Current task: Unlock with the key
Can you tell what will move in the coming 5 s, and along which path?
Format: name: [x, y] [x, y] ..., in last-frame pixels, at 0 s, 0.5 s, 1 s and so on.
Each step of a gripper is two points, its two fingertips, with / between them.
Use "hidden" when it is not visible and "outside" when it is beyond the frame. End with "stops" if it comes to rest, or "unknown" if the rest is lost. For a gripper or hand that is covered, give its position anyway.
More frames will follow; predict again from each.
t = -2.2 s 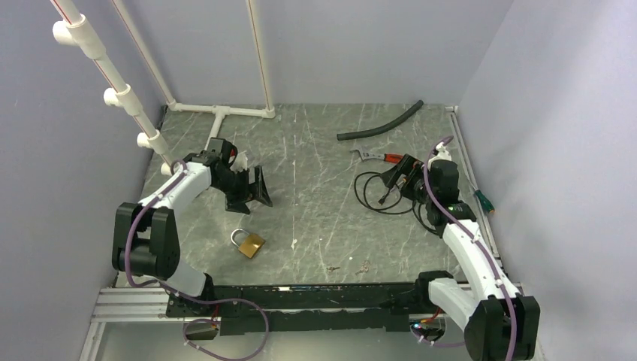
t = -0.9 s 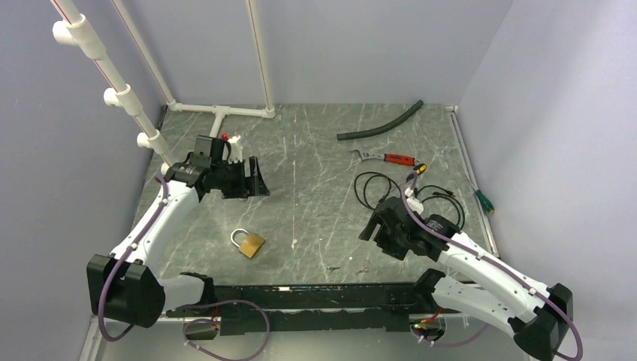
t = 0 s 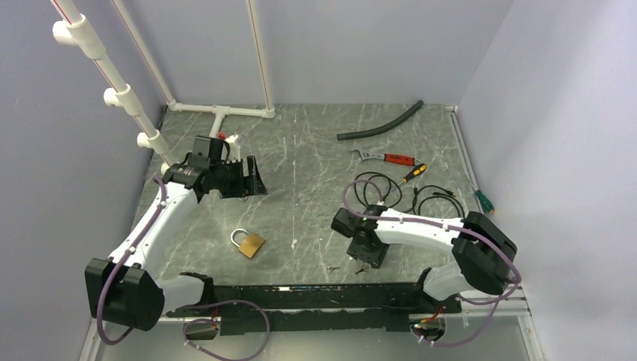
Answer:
small key with ring: [362, 268] [362, 268] [361, 267] hidden [362, 220] [366, 194] [366, 193] [363, 192] [360, 191] [357, 190] [351, 191]
robot's left gripper: [246, 194]/[266, 192] [245, 194]/[265, 191] [244, 193]/[264, 191] [258, 190]/[274, 188] [286, 190]/[299, 195] [332, 203]/[341, 217] [354, 199]/[361, 210] [361, 191]/[366, 202] [361, 191]/[365, 198] [359, 192]/[359, 192] [349, 189]/[349, 189]
robot's right gripper: [358, 257]/[373, 264] [364, 261]/[369, 264] [369, 261]/[370, 261] [373, 251]/[374, 251] [364, 214]/[365, 215] [371, 190]/[371, 190] [372, 187]/[372, 188] [367, 184]/[367, 185] [362, 183]/[362, 184] [364, 184]/[364, 185] [368, 178]/[374, 198]

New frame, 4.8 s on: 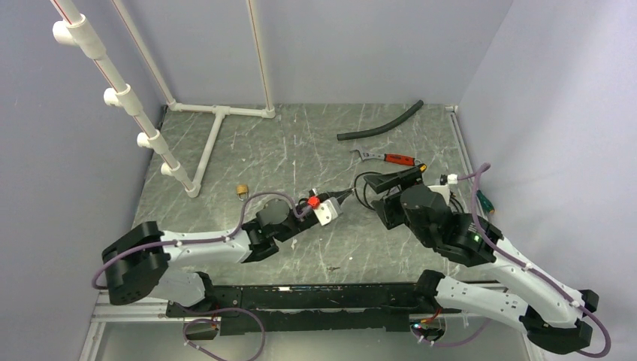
small key with ring: [353, 189] [344, 194] hidden hidden hidden hidden hidden [309, 194] stops
robot's left gripper: [352, 190]/[352, 190] [340, 193]/[340, 193] [312, 201]/[312, 201] [309, 200]/[309, 200] [305, 204]/[305, 204] [303, 201]/[303, 201] [297, 193]/[297, 193] stops
robot's right gripper: [368, 176]/[375, 200] [346, 182]/[353, 197] [329, 194]/[332, 205] [324, 191]/[326, 202] [309, 195]/[311, 205] [311, 194]/[312, 204] [312, 197]/[314, 208] [318, 190]/[319, 200] [315, 187]/[316, 195] [310, 191]/[311, 195] [308, 188]/[310, 196]

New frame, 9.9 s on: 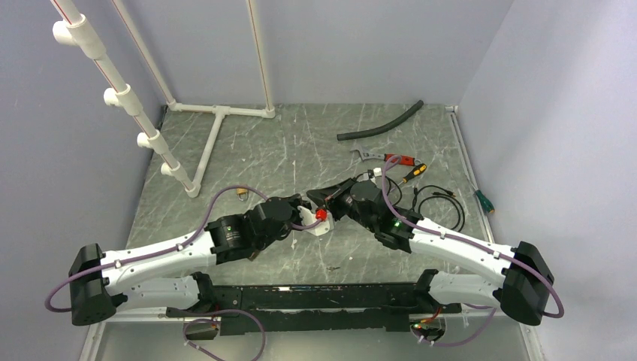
large brass padlock: [249, 243] [249, 243] [249, 243] [249, 243] [249, 243] [249, 243] [249, 243] [249, 243] [248, 244] [247, 245] [267, 217]
small key with ring: [306, 194] [315, 193] [335, 199] [361, 200] [360, 204] [356, 207] [356, 206] [357, 206] [359, 207] [361, 207] [364, 201]
robot's left gripper: [299, 195]/[299, 195] [300, 192]/[302, 200] [288, 174]/[305, 204] [250, 194]/[281, 194] [234, 242]/[261, 224] [238, 251]/[262, 231] [240, 253]/[263, 232] [240, 253]/[263, 234] [237, 255]/[259, 237] [243, 250]/[254, 242] [260, 225]/[276, 215]
robot's right gripper: [309, 192]/[310, 192] [314, 189]/[314, 190] [340, 195]/[340, 195] [368, 197]/[368, 197] [365, 204]/[365, 205] [359, 207]/[359, 207] [356, 206]/[356, 206] [356, 207]/[356, 207] [359, 208]/[359, 208] [361, 208]/[361, 208] [365, 203]/[365, 203]

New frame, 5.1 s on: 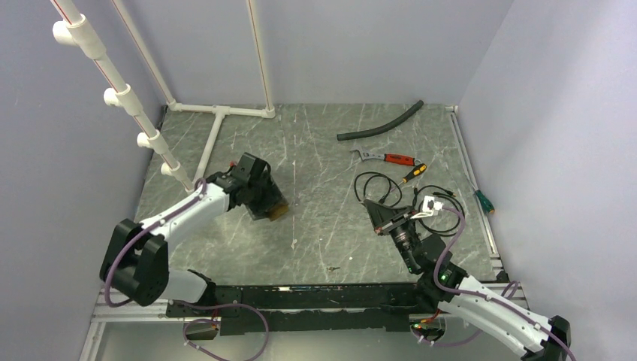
large brass padlock: [275, 206] [299, 201] [311, 188] [317, 174] [317, 165] [288, 140] [279, 132] stops
small key with ring: [364, 199] [357, 185] [349, 179] [333, 184] [330, 175] [325, 131] [307, 126] [295, 132] stops
robot's left gripper: [271, 214]/[286, 203] [301, 209]/[311, 194] [314, 197]/[321, 179] [322, 183]/[326, 164] [324, 174]/[326, 154] [294, 146]/[291, 125] [288, 140]/[284, 118] stops
robot's right gripper: [366, 199]/[366, 200] [361, 183]/[361, 183] [348, 181]/[348, 181] [332, 187]/[333, 187] [328, 177]/[329, 176] [333, 121]/[334, 121] [296, 135]/[297, 135] [294, 136]/[295, 135] stops

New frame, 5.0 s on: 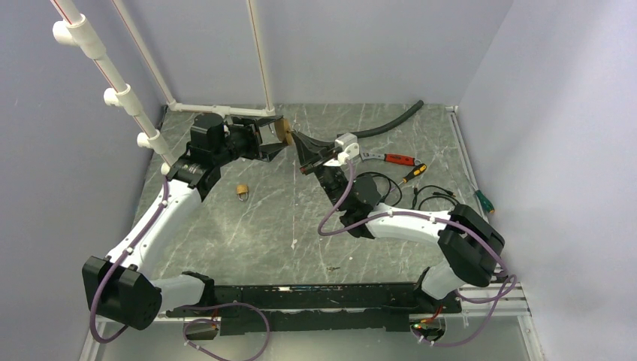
large brass padlock: [278, 132] [277, 131] [276, 131] [276, 131] [275, 131] [274, 128] [276, 127] [273, 155] [265, 190] [267, 193] [272, 194]
small key with ring: [292, 131] [290, 130] [289, 130] [288, 131] [287, 130] [286, 127] [289, 124] [286, 159] [277, 198] [279, 202] [283, 202]
robot's left gripper: [287, 139]/[282, 118] [286, 139]/[281, 117] [286, 138]/[281, 117] [286, 139]/[281, 117] [285, 138]/[280, 116] [284, 135]/[279, 113] [285, 133]/[279, 111] [277, 163]/[280, 143] [264, 201]/[277, 187] [265, 196]/[280, 184] [271, 202]/[285, 189]
robot's right gripper: [293, 131]/[293, 131] [289, 131]/[290, 131] [288, 133]/[288, 132] [287, 134]/[287, 134] [284, 134]/[285, 133] [285, 128]/[285, 127] [280, 140]/[297, 133] [302, 159]/[323, 149] [321, 184]/[341, 176] [305, 188]/[320, 183] [281, 198]/[292, 197]

